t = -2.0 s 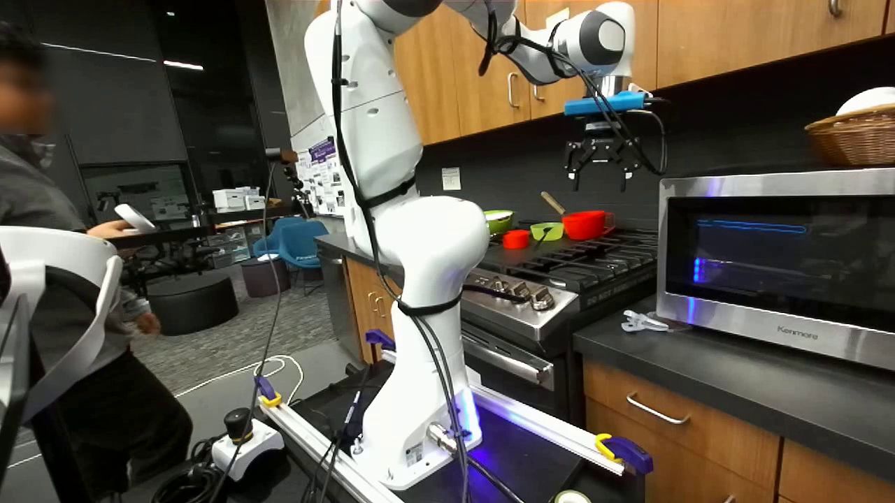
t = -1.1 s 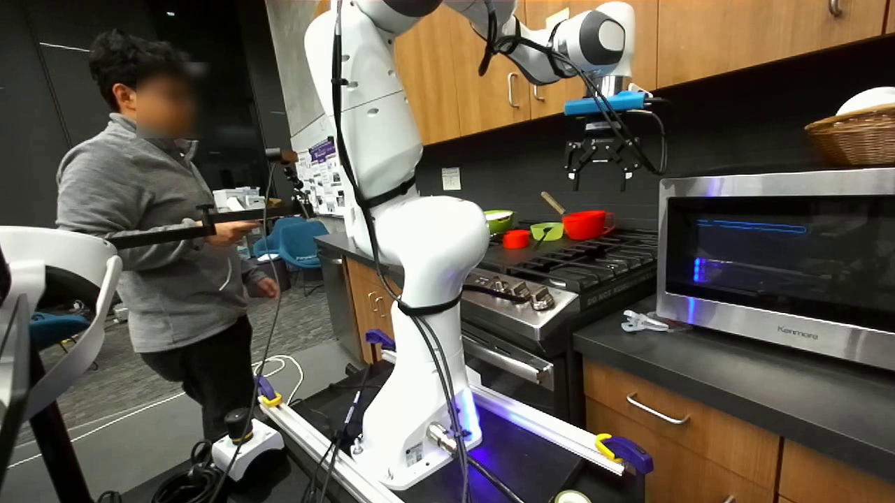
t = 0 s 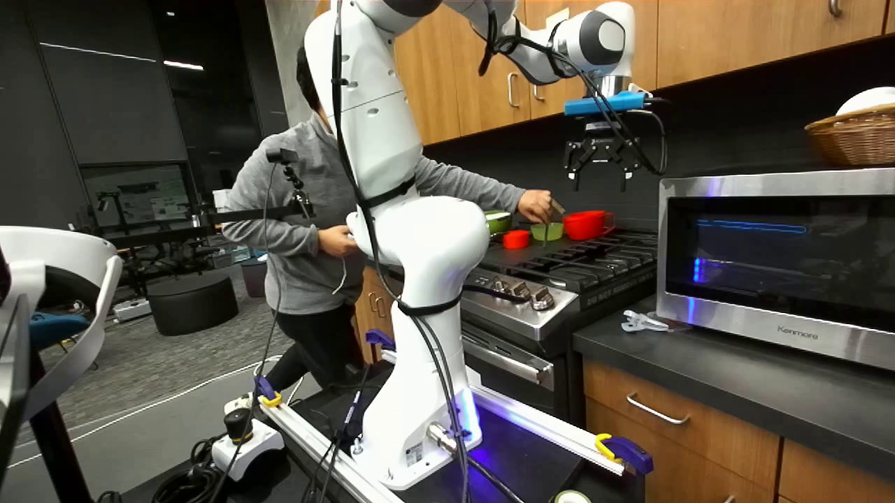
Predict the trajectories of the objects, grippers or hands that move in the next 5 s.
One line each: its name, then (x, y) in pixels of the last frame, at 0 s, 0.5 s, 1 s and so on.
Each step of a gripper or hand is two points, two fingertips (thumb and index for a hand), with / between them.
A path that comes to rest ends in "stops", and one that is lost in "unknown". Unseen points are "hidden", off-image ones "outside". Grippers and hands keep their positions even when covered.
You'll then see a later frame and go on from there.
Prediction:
hand on the left: (350, 229)/(359, 245) (327, 223)/(336, 234) (305, 216)/(314, 224) (297, 215)/(308, 222) (289, 210)/(304, 218) (221, 236)/(239, 243) outside outside outside outside (25, 211)/(42, 218)
hand on the right: (548, 214)/(550, 221) outside outside outside (326, 249)/(330, 254) outside (236, 328)/(246, 334) outside outside outside outside
gripper: (622, 191)/(579, 191) (622, 191)/(579, 191) (622, 191)/(579, 191) (622, 191)/(579, 191) (622, 191)/(579, 191) (622, 191)/(579, 191) (622, 191)/(579, 191) (622, 191)/(579, 191) (622, 191)/(579, 191) (621, 191)/(578, 191) (593, 178)/(554, 176)

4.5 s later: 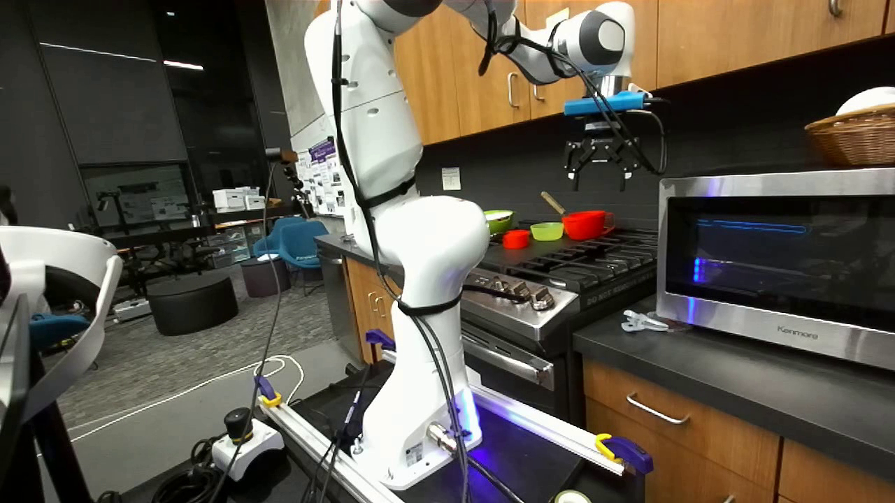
gripper: (621, 191)/(578, 191) (596, 180)/(556, 178) (562, 164)/(526, 163) (531, 179)/(498, 177) (523, 180)/(492, 179) (529, 187)/(498, 188) (549, 194)/(519, 197) (551, 184)/(522, 187) (536, 190)/(507, 191) (516, 198)/(490, 195) (490, 217)/(467, 212)

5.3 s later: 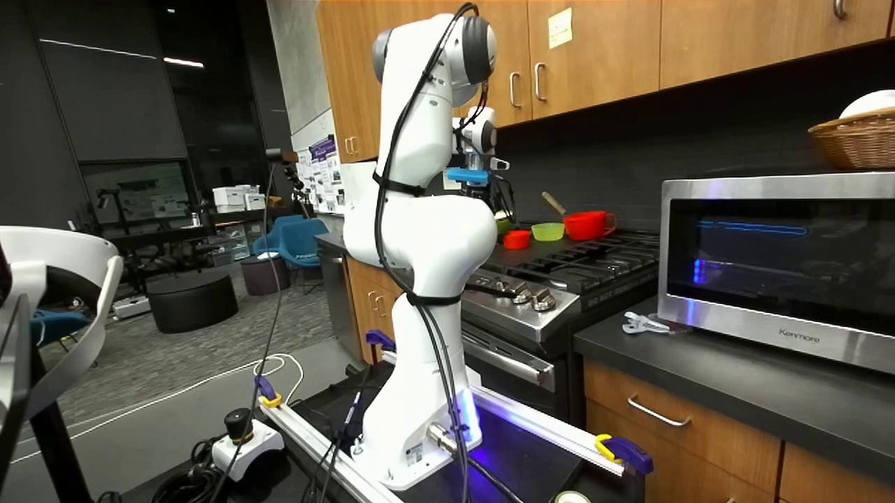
gripper: (490, 224)/(467, 220) (503, 221)/(480, 219) (503, 218)/(481, 216) (503, 221)/(481, 219) (501, 225)/(479, 223) (501, 229)/(480, 226) (505, 232)/(485, 228) (509, 224)/(491, 219) (500, 229)/(483, 224) (502, 232)/(485, 227) (503, 235)/(486, 231)

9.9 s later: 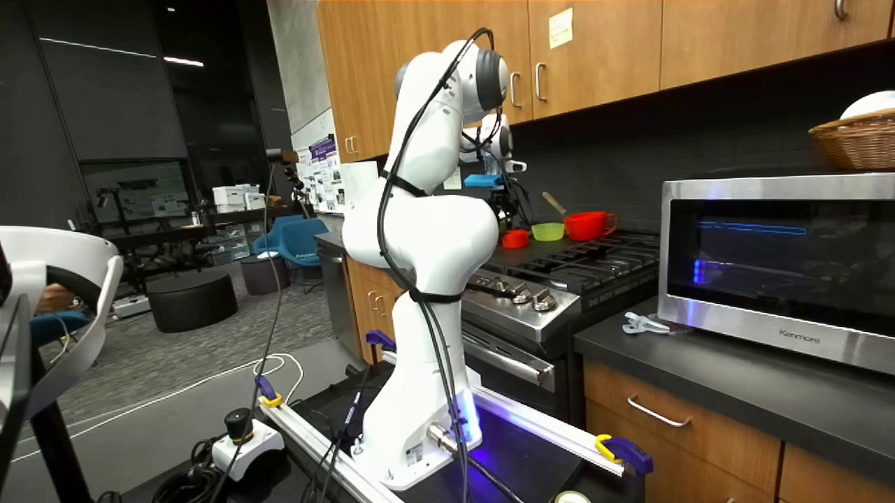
small red measuring cup: (513, 236) (513, 236) (513, 236) (514, 235) (515, 233) (515, 217) (522, 206) (532, 213) (540, 226) (539, 232) (540, 237)
gripper: (509, 227)/(499, 226) (505, 229)/(498, 228) (501, 233)/(493, 232) (498, 234)/(494, 234) (500, 234)/(496, 233) (502, 213)/(498, 212) (505, 205)/(501, 204) (525, 210)/(521, 210) (525, 223)/(521, 223) (524, 231)/(520, 231) (525, 235)/(521, 235)

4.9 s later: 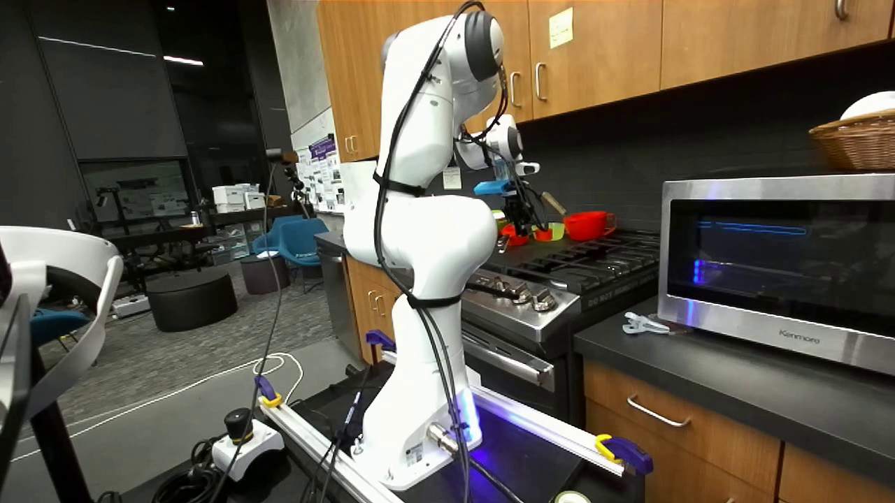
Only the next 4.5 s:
gripper: (525, 235)/(521, 234) (524, 238)/(520, 238) (527, 239)/(515, 238) (522, 225)/(504, 223) (507, 207)/(487, 204) (503, 217)/(483, 214) (497, 230)/(476, 226) (491, 228)/(469, 224) (497, 233)/(474, 231) (498, 232)/(475, 229)

